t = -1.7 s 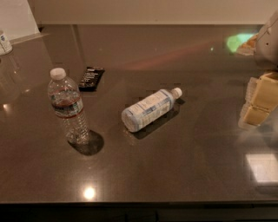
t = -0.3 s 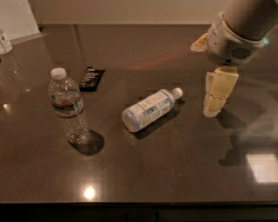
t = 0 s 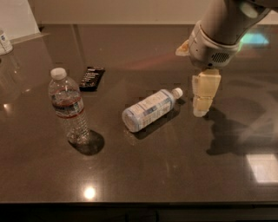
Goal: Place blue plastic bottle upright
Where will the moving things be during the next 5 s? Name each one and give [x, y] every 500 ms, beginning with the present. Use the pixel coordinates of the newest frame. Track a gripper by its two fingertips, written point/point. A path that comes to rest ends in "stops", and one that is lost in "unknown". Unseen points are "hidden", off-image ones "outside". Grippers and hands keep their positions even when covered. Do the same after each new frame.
blue-labelled plastic bottle: [150, 110] [150, 110] [150, 110] [150, 110] [150, 110] [152, 103] [158, 85] [161, 72] [160, 72] [160, 70] [159, 63]
robot gripper: [199, 114]/[177, 53] [188, 117]/[160, 63] [178, 118]/[151, 74] [169, 118]/[146, 86] [160, 119]/[142, 97] [162, 110]/[146, 90] [169, 92]/[150, 73] [173, 79]/[152, 60] [173, 79]/[150, 60] [170, 75]/[152, 59] [159, 64]/[159, 59]

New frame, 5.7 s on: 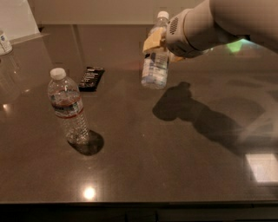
blue-labelled plastic bottle: [157, 53] [157, 50] [158, 47] [159, 45] [163, 44] [166, 49] [169, 54] [170, 56] [171, 59] [171, 61] [171, 63]
robot gripper: [145, 51]/[168, 58] [146, 48]/[164, 52] [146, 46]/[163, 47] [147, 44]/[163, 43] [150, 46]/[165, 42] [154, 52]/[169, 46] [157, 58]/[173, 51] [158, 62]/[175, 53] [159, 65]/[179, 55] [159, 67]/[179, 58] [159, 69]/[180, 60]

